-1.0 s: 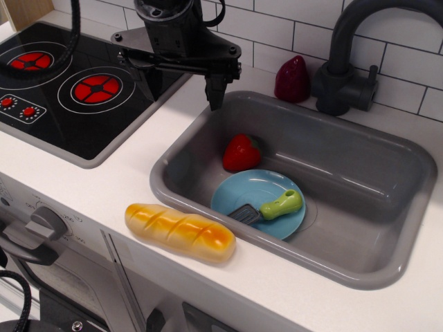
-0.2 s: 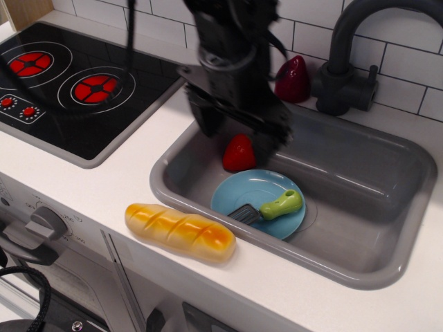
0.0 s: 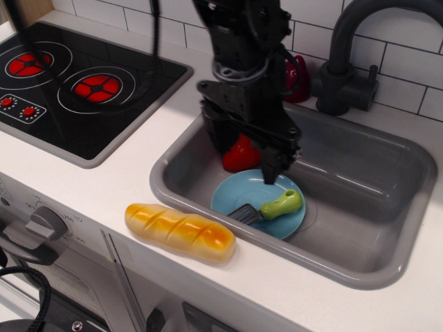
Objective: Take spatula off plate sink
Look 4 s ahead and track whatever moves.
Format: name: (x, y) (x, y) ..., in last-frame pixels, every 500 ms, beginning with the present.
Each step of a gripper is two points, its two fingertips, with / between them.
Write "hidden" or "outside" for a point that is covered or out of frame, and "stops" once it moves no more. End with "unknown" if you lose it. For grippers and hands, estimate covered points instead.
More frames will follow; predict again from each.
green-handled spatula: (264, 210) (264, 210) (264, 210) (264, 210) (263, 210) (267, 200) (270, 190) (326, 197) (338, 208)
black robot gripper: (223, 153)/(269, 183) (238, 167)/(281, 201) (254, 182)/(293, 218) (255, 195)/(292, 228) (256, 203)/(285, 229) (262, 193)/(287, 213) (269, 183)/(289, 197) (315, 193)/(342, 201) (323, 199)/(356, 202)

